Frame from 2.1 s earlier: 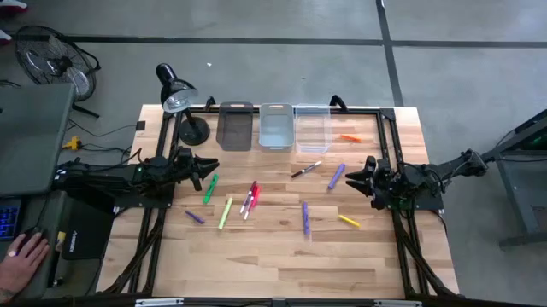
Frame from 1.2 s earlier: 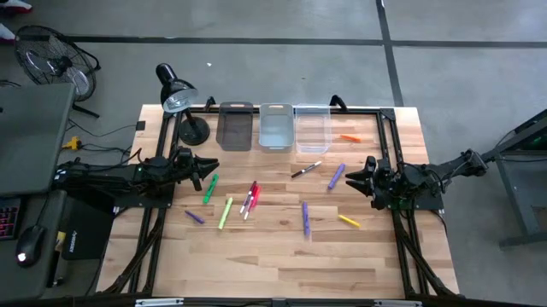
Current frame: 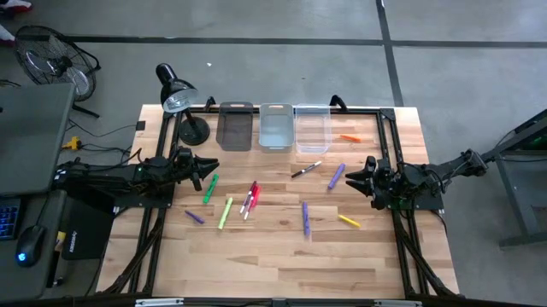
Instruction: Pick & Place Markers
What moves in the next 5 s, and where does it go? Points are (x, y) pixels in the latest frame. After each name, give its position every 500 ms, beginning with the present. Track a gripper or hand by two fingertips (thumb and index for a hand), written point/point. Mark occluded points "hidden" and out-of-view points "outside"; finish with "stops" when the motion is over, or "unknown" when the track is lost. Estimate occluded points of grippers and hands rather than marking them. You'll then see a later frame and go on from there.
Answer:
robot's right gripper: (346, 182)/(346, 177) (346, 182)/(346, 177) (346, 182)/(346, 177) (347, 178)/(346, 173) (348, 173)/(348, 168) (362, 146)/(365, 140) (372, 132)/(377, 126) (369, 144)/(373, 138) (359, 156)/(363, 151) (353, 150)/(356, 145) (348, 145)/(350, 139)

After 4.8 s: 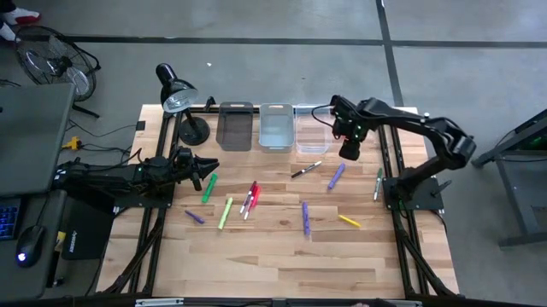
orange marker: (350, 138) (350, 138) (350, 138) (350, 138) (350, 138) (350, 138) (350, 138) (350, 138) (350, 138) (349, 135) (350, 124)
hand on the right: outside (356, 288)/(374, 291) (350, 275)/(367, 275) (355, 270)/(371, 267) (357, 271)/(374, 267) (357, 273)/(375, 269) (358, 272)/(375, 268) (357, 269)/(374, 266) (357, 268)/(374, 265) (357, 267)/(374, 264) (363, 272)/(384, 271)
robot's right gripper: (348, 147)/(350, 142) (348, 142)/(351, 135) (347, 141)/(348, 132) (350, 141)/(352, 132) (351, 145)/(353, 136) (350, 145)/(351, 136) (350, 144)/(352, 135) (350, 143)/(352, 136) (350, 141)/(351, 137) (351, 137)/(351, 135) (351, 126)/(352, 124)

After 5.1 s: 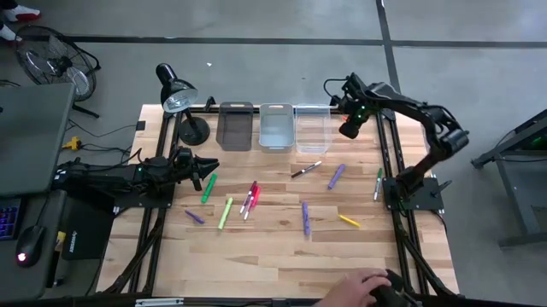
orange marker: (350, 122) (335, 127) (317, 125) (317, 125) (316, 128) (310, 136) (303, 137) stops
hand on the right: (365, 273)/(386, 273) (360, 301)/(379, 302) (343, 301)/(358, 300) (331, 289)/(347, 286) (330, 288)/(344, 285) (332, 290)/(345, 287) (337, 297)/(351, 294) outside outside outside outside
robot's right gripper: (350, 125)/(351, 124) (334, 131)/(335, 129) (314, 128)/(315, 127) (313, 129)/(316, 129) (316, 130)/(318, 130) (318, 132)/(322, 132) (320, 135)/(324, 133) (344, 179)/(347, 175) (355, 208)/(357, 203) (350, 222)/(352, 212) (346, 221)/(349, 211)

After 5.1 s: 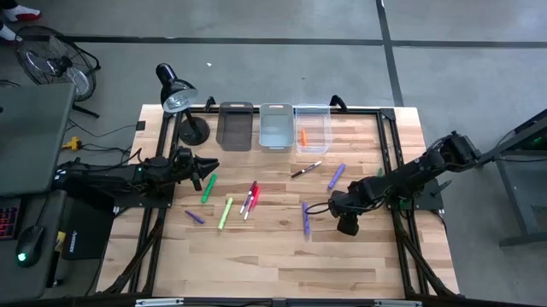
yellow marker: hidden (349, 221) (349, 221) (349, 221) (347, 220) (334, 211) hidden hidden hidden (315, 131) (313, 133)
robot's right gripper: (346, 220)/(349, 210) (346, 225)/(350, 215) (346, 224)/(349, 216) (347, 221)/(349, 217) (344, 217)/(345, 216) (326, 211)/(327, 210) (310, 191)/(311, 190) (310, 164)/(311, 163) (315, 138)/(316, 137) (310, 128)/(311, 127) (310, 129)/(312, 129)

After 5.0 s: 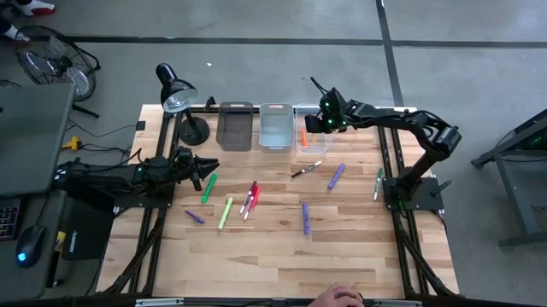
robot's right gripper: (310, 129)/(312, 129) (310, 130)/(313, 130) (312, 131)/(314, 131) (311, 127)/(314, 127) (311, 144)/(313, 142) (328, 162)/(330, 160) (339, 174)/(342, 173) (333, 170)/(344, 171) (330, 175)/(341, 178) (330, 178)/(340, 181) (330, 184)/(341, 185)

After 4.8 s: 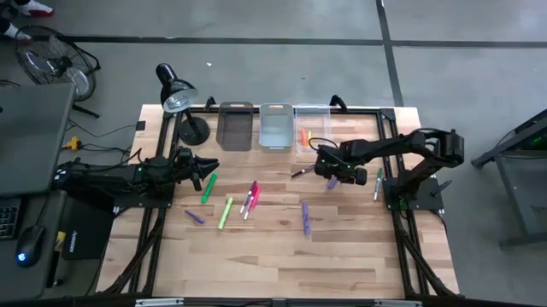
thick purple marker: (336, 177) (337, 177) (338, 179) (339, 182) (330, 169) (312, 157) (299, 149) (291, 139) (284, 128) stops
robot's left gripper: (218, 162)/(219, 165) (218, 162)/(219, 165) (218, 162)/(219, 165) (218, 162)/(219, 165) (218, 162)/(219, 165) (218, 161)/(219, 164) (214, 152)/(216, 154) stops
robot's right gripper: (329, 182)/(339, 185) (332, 185)/(341, 186) (338, 187)/(341, 187) (341, 188)/(344, 187) (334, 176)/(335, 174) (307, 159)/(309, 156) (296, 157)/(297, 155) (286, 145)/(288, 143) (276, 132)/(278, 131) (280, 123)/(283, 123) (277, 128)/(280, 129)

